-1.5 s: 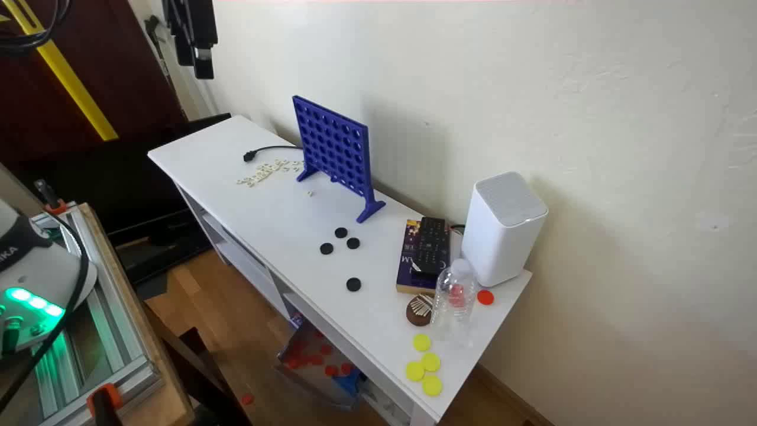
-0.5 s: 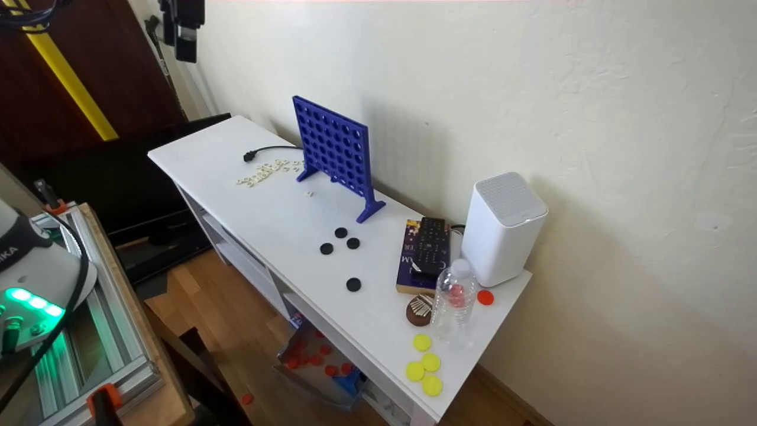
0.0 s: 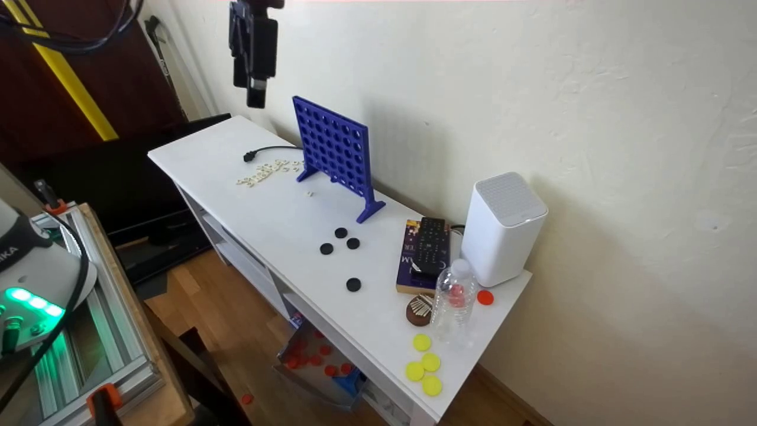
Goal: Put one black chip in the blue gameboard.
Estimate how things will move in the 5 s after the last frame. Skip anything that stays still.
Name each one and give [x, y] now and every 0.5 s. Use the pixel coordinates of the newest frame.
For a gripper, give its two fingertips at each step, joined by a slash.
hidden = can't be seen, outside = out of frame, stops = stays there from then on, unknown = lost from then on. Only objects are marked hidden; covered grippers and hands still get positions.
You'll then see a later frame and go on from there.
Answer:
gripper: [256, 107]/[244, 89] [270, 134]/[256, 115] [296, 174]/[283, 151] [311, 228]/[297, 199] [317, 231]/[304, 203] [342, 243]/[327, 219] [364, 250]/[346, 229] [370, 257]/[351, 237] [366, 255]/[355, 244] [372, 261]/[352, 244] [372, 262]/[352, 247]

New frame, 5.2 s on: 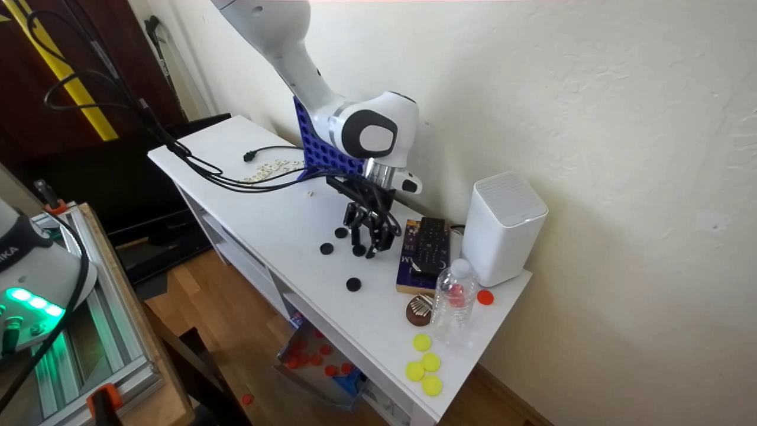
black chip: [358, 250] [351, 252] [344, 254] stops
gripper: [369, 261]/[355, 250] [364, 259]/[361, 258] [368, 264]/[355, 255] [367, 266]/[343, 249] [362, 268]/[339, 250] [348, 272]/[326, 253] [349, 271]/[329, 250] [350, 270]/[332, 248] [349, 264]/[337, 248] stops

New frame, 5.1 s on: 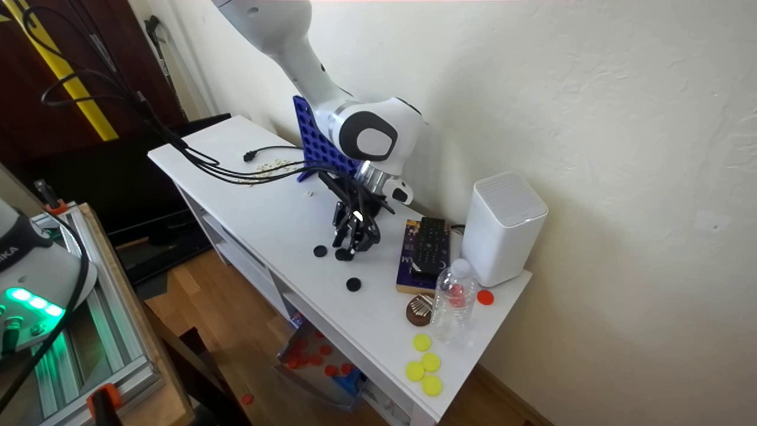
black chip: [342, 254] [341, 254] [341, 254] [338, 252] [335, 233] [338, 198] [342, 164] [345, 135] [346, 126] stops
gripper: [347, 261]/[337, 249] [344, 258]/[337, 250] [347, 260]/[340, 252] [343, 258]/[336, 250] [337, 238]/[330, 230] [342, 199]/[334, 193] [344, 163]/[335, 159] [347, 133]/[337, 131] [350, 125]/[339, 123] stops

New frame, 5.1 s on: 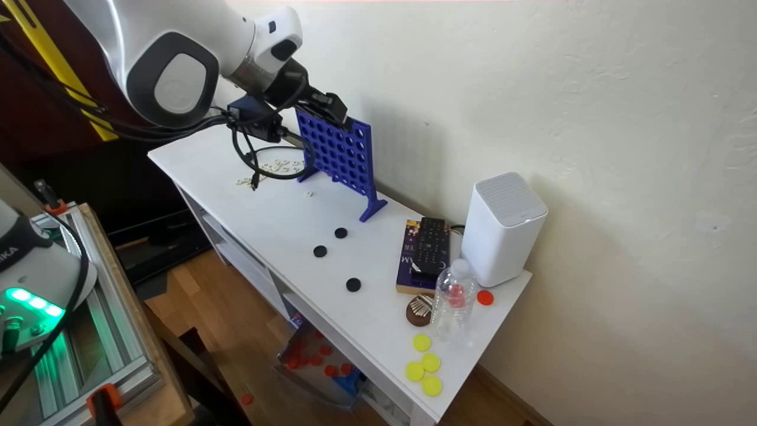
black chip: [348, 124] [345, 127] [343, 125] [354, 116] [358, 114] [360, 114] stops
gripper: [350, 125]/[339, 123] [347, 128]/[336, 126] [344, 126]/[333, 124] [355, 115]/[343, 113] [359, 114]/[347, 113] [361, 115]/[349, 114] stops

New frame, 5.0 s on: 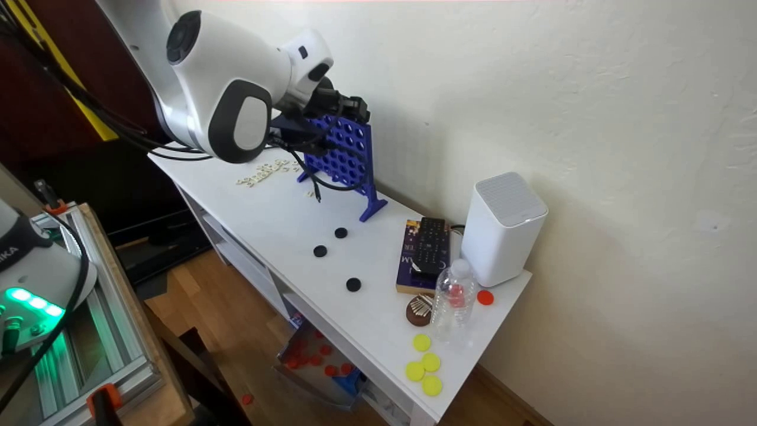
black chip: [365, 117] [364, 118] [363, 118] [363, 119] [363, 120] [363, 120] [364, 121] [364, 156] [363, 189] stops
gripper: [366, 118]/[354, 116] [364, 119]/[353, 117] [364, 119]/[352, 118] [364, 119]/[352, 118] [363, 120]/[352, 119] [363, 121]/[352, 119] [364, 122]/[353, 120] [364, 121]/[353, 120] [365, 127]/[341, 124] [363, 127]/[333, 124] [359, 124]/[328, 120]

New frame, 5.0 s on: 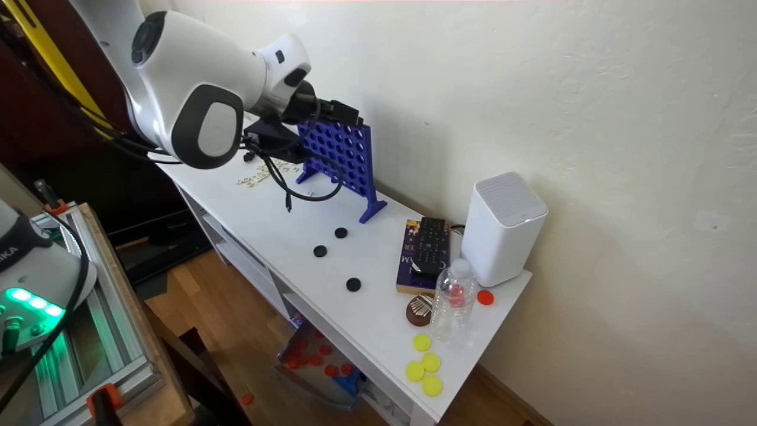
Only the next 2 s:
gripper: [359, 124]/[328, 120] [347, 133]/[316, 127] [326, 147]/[298, 137] [305, 167]/[282, 154] [309, 179]/[289, 163]

